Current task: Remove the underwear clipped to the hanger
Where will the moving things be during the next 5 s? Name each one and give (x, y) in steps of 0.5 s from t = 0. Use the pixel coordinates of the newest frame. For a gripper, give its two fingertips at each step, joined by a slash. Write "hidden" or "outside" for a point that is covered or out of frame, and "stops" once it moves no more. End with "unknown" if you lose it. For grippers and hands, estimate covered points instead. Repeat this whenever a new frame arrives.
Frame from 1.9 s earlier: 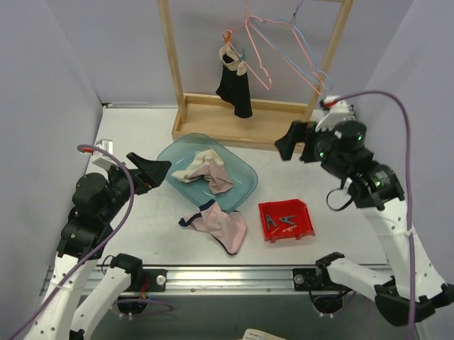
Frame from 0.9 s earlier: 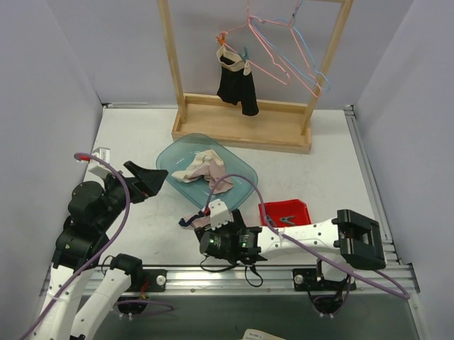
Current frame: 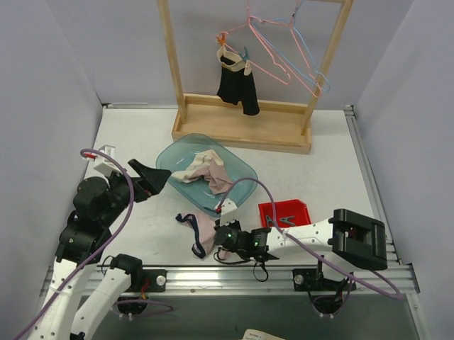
pink underwear with navy trim: (207, 234) (222, 218) (232, 180) (237, 164) (237, 164) (234, 164) (231, 165) (229, 169) (223, 181) (219, 187) (219, 187)
robot's left gripper: (152, 177)/(169, 171) (152, 178)/(169, 171) (152, 178)/(169, 172) (154, 177)/(171, 172) (156, 177)/(172, 171) (157, 176)/(173, 171) (159, 174)/(175, 169) (159, 173)/(175, 168) (158, 173)/(175, 168) (158, 173)/(174, 169) (167, 170)/(183, 167)
robot's right gripper: (220, 234)/(222, 233) (225, 224)/(227, 223) (242, 160)/(244, 159) (246, 154)/(248, 154) (248, 153)/(250, 152) (241, 154)/(244, 154) (241, 153)/(244, 152) (240, 153)/(243, 152) (218, 159)/(240, 150) (219, 157)/(245, 147) (242, 150)/(270, 146)

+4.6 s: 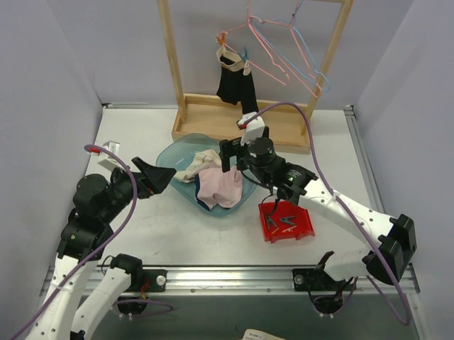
black underwear with beige waistband: (237, 81) (237, 81) (237, 81) (237, 81) (237, 81) (237, 81) (237, 81) (236, 81) (235, 80) (234, 80) (226, 86)
pink wire hanger: (253, 45) (253, 45) (253, 45) (253, 45) (253, 45) (253, 45) (253, 45) (252, 45) (252, 45) (247, 44) (238, 42)
orange clothespin: (221, 40) (221, 40) (221, 40) (221, 40) (221, 40) (221, 40) (221, 40) (222, 38) (224, 35) (219, 39) (211, 48)
teal clothespin: (245, 55) (245, 55) (245, 55) (245, 55) (245, 55) (245, 55) (245, 55) (245, 54) (245, 53) (239, 54) (229, 54)
robot's left gripper: (158, 173)/(175, 169) (177, 171)/(193, 166) (194, 167)/(194, 167) (193, 166)/(194, 166) (182, 168)/(197, 168) (181, 169)/(195, 170) (180, 171)/(194, 172) (180, 173)/(194, 174) (180, 174)/(194, 174) (180, 174)/(194, 174) (179, 170)/(194, 171)
robot's right gripper: (221, 153)/(248, 144) (260, 143)/(285, 144) (279, 153)/(281, 153) (257, 130)/(265, 129) (259, 103)/(286, 94) (275, 59)/(304, 55) (265, 77)/(286, 69) (255, 87)/(271, 80) (266, 84)/(269, 84) (266, 80)/(269, 79) (259, 67)/(261, 66)

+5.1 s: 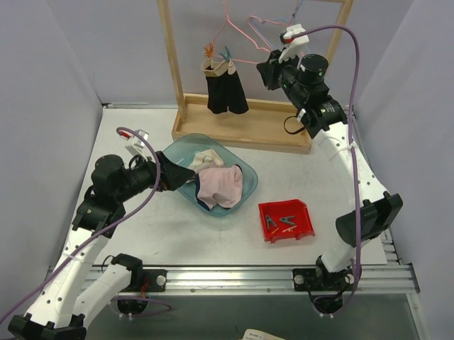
black underwear with beige waistband: (224, 88) (217, 88) (208, 87) (205, 83) (205, 81) (207, 80) (209, 80) (205, 79) (201, 76) (228, 71) (255, 67)
pink wire hanger: (236, 41) (226, 42) (217, 43) (210, 43) (203, 42) (205, 42) (208, 42) (210, 42) (216, 40) (243, 38) (270, 36)
orange clothespin: (209, 51) (202, 50) (197, 46) (202, 42) (206, 40) (205, 40) (204, 40) (200, 39) (196, 35) (225, 29) (254, 23)
teal clothespin: (226, 55) (216, 55) (208, 53) (207, 51) (204, 51) (205, 51) (206, 52) (207, 50) (209, 47) (235, 43) (261, 39)
robot's left gripper: (179, 171)/(194, 171) (179, 170)/(194, 171) (179, 171)/(194, 171) (178, 171)/(193, 171) (176, 173)/(191, 174) (173, 175)/(189, 176) stops
robot's right gripper: (258, 66)/(261, 65) (254, 89)/(276, 81) (239, 88)/(260, 74) (222, 92)/(241, 79) (212, 77)/(235, 69) (217, 75)/(243, 71) (204, 47)/(235, 41) (199, 76)/(214, 71) (235, 67)/(237, 67) (276, 59)/(279, 59) (275, 71)/(279, 71)

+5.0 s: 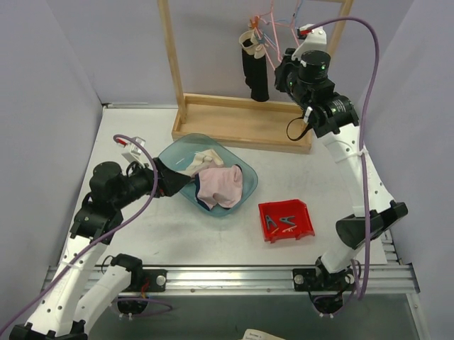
black underwear with beige waistband: (255, 67) (254, 72) (253, 76) (249, 72) (250, 74) (252, 79) (252, 81) (245, 78) (241, 77) (241, 68) (234, 72)
pink wire hanger: (270, 36) (268, 39) (266, 42) (264, 40) (264, 41) (264, 44) (263, 44) (259, 42) (257, 41) (257, 35) (252, 42)
orange clothespin: (254, 23) (253, 30) (253, 37) (251, 31) (251, 33) (253, 39) (255, 41) (247, 38) (240, 35) (234, 25) (223, 28)
teal clothespin: (261, 39) (259, 46) (258, 52) (257, 48) (255, 49) (255, 53) (255, 54) (251, 52) (247, 51) (244, 43) (236, 49)
robot's right gripper: (277, 71)/(280, 71) (260, 64)/(275, 64) (261, 82)/(276, 82) (261, 87)/(270, 86) (259, 84)/(269, 83) (260, 77)/(277, 75) (249, 81)/(263, 79) (259, 83)/(262, 83) (259, 82)/(261, 82) (265, 65)/(268, 65) (266, 79)/(268, 78)

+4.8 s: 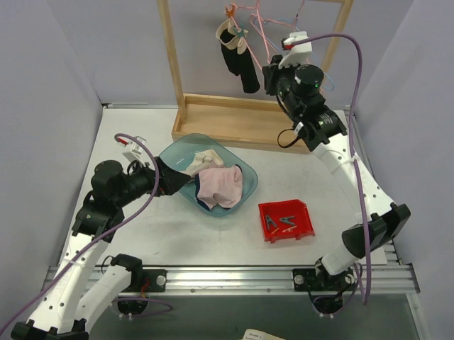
black underwear with beige waistband: (238, 57) (225, 101) (211, 145) (206, 156) (205, 157) (207, 158) (216, 162) (227, 167) stops
pink wire hanger: (255, 27) (246, 71) (238, 115) (234, 126) (231, 127) (230, 126) (231, 123) (232, 123) (233, 123) (232, 126) (229, 127)
orange clothespin: (230, 12) (211, 59) (191, 106) (183, 118) (181, 118) (181, 117) (184, 117) (194, 121) (197, 122) (196, 126) (195, 127)
teal clothespin: (240, 33) (229, 79) (217, 125) (211, 138) (211, 139) (219, 143) (238, 149) (245, 154) (245, 155) stops
robot's left gripper: (174, 176)/(190, 176) (171, 168)/(188, 169) (188, 143)/(198, 149) (193, 139)/(214, 147) (193, 139)/(218, 147) (206, 141)/(228, 147) (235, 149)/(246, 153) (243, 149)/(261, 160) (181, 131)/(205, 139) (224, 144)/(245, 155) (216, 144)/(238, 143)
robot's right gripper: (263, 68)/(266, 68) (278, 115)/(280, 114) (273, 166)/(274, 164) (269, 171)/(271, 169) (268, 172)/(269, 170) (266, 171)/(267, 170) (266, 167)/(268, 166) (266, 165)/(267, 163) (269, 166)/(270, 165) stops

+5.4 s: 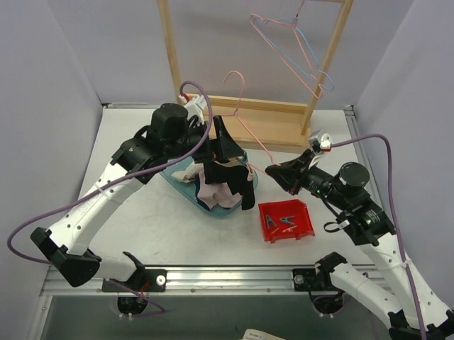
black underwear with beige waistband: (228, 170) (230, 168) (231, 168) (231, 170) (230, 175) (221, 186) (217, 192) (215, 195) (215, 195) (215, 193) (213, 182)
pink wire hanger: (229, 127) (228, 128) (230, 125) (231, 125) (227, 129) (208, 148) (200, 157) (199, 159) (199, 159) (201, 156) (216, 137)
orange clothespin: (195, 127) (196, 129) (200, 128) (205, 129) (201, 134) (179, 160) (173, 172) (173, 176) (173, 175) (176, 169) (190, 146)
teal clothespin: (243, 157) (238, 157) (238, 154) (237, 153) (233, 156) (219, 173) (212, 182) (209, 185) (210, 184) (213, 184) (233, 194)
robot's left gripper: (223, 156)/(243, 152) (222, 173)/(242, 169) (221, 182)/(240, 177) (212, 160)/(230, 161) (217, 154)/(233, 176) (209, 161)/(217, 191) (212, 176)/(214, 207) (210, 177)/(211, 206) (209, 178)/(210, 197) (209, 184)/(209, 186) (207, 179)/(208, 182)
robot's right gripper: (267, 168)/(268, 167) (266, 167)/(268, 166) (267, 166)/(269, 165) (268, 166)/(269, 164) (266, 166)/(267, 165) (251, 177)/(253, 176) (245, 185)/(246, 184) (245, 186)/(246, 184) (245, 186)/(246, 184) (245, 185)/(246, 184) (246, 180)/(248, 178)

